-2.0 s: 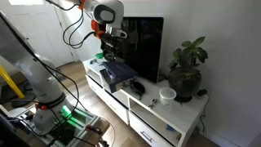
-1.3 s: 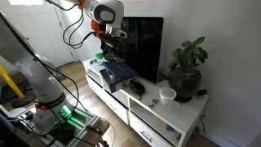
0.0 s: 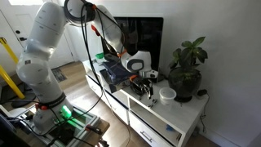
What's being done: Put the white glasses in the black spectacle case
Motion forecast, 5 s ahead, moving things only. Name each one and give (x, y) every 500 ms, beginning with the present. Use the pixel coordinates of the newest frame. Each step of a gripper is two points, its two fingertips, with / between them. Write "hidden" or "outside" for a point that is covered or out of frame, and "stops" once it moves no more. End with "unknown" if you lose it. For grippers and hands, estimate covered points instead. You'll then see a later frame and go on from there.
white glasses: (153, 103) (153, 103) (153, 103) (153, 103) (153, 103) (152, 101) (151, 100) (148, 95) (142, 90) (138, 89) (138, 89)
gripper: (150, 98)/(144, 93) (154, 102)/(148, 97) (154, 105)/(148, 99) (153, 106)/(149, 100) (152, 106)/(150, 102) (152, 103)/(150, 101) (151, 102)/(151, 101) (150, 96)/(150, 95) (146, 91)/(144, 91) (141, 89)/(140, 89) (141, 89)/(140, 89)

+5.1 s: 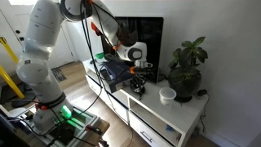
gripper: (141, 89)/(140, 89) (141, 88)/(140, 88) (140, 86)/(138, 87) (140, 86)/(139, 87) (141, 86)/(140, 87) (142, 86)/(139, 87) (143, 84)/(136, 88) (144, 84)/(136, 88) (142, 84)/(134, 87) stops

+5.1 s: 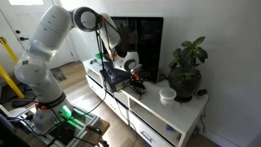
white glasses: (139, 89) (139, 89) (141, 88) (143, 87) (145, 86) (147, 86) (148, 87) stops
black spectacle case: (138, 88) (139, 88) (141, 88) (142, 87) (145, 86) (147, 86) (148, 86) stops
gripper: (142, 85)/(134, 88) (143, 85)/(134, 88) (140, 86)/(136, 88) (138, 88)/(137, 88) (140, 88)/(140, 88) (146, 86)/(145, 87) (144, 89)/(144, 89) (145, 89)/(142, 91) (145, 86)/(139, 91) (141, 85)/(133, 89) (144, 79)/(135, 82)

